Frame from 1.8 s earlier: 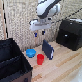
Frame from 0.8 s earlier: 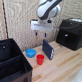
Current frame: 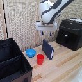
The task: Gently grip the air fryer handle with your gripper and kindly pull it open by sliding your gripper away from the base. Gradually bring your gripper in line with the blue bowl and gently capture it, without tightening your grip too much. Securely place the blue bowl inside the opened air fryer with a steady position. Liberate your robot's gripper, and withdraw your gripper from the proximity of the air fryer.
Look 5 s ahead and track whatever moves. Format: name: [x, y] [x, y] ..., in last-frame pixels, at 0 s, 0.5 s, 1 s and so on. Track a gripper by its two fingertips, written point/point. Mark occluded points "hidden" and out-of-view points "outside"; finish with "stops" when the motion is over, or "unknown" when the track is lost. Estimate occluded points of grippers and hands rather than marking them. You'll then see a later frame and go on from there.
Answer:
black air fryer basket: [71, 38] [71, 38] [71, 38] [71, 38] [71, 38] [71, 38] [71, 38] [71, 38] [71, 39] [69, 39] [68, 41]
gripper: [51, 35]/[44, 35] [55, 34]/[48, 33] [60, 34]/[54, 33] [65, 35]/[59, 33] [68, 36]/[63, 34] [69, 38]/[64, 36] [69, 39]/[63, 37] [67, 40]/[64, 39] [67, 40]/[64, 40] [65, 41]/[62, 40] [63, 42]/[60, 41]

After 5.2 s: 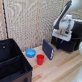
black air fryer basket: [67, 41] [63, 44] [62, 44] stops
gripper: [62, 43]/[59, 42] [57, 47]/[54, 46] [56, 46]/[53, 45] [58, 39]/[52, 37] [56, 33]/[50, 32] [52, 31]/[45, 30] [48, 33]/[40, 32] [42, 38]/[34, 37] [40, 43]/[33, 43] [41, 48]/[34, 49] [37, 53]/[30, 54]

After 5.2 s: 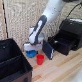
blue bowl: [31, 53] [30, 53] [29, 53] [28, 49] [29, 41] [33, 32] [38, 24] [43, 21] [49, 21] [55, 24] [59, 30]
gripper: [37, 54]/[30, 54] [38, 54]/[31, 55] [34, 53]/[32, 53] [33, 49]/[33, 49] [34, 40]/[34, 40] [38, 29]/[38, 29] [44, 22]/[44, 22] [49, 20]/[48, 20] [54, 20]/[54, 20] [61, 23]/[61, 23] [65, 30]/[65, 30]

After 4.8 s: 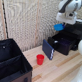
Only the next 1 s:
blue bowl: [59, 27] [59, 34] [60, 40]
gripper: [64, 27]/[64, 27] [66, 34]/[66, 34] [66, 41]/[66, 41]

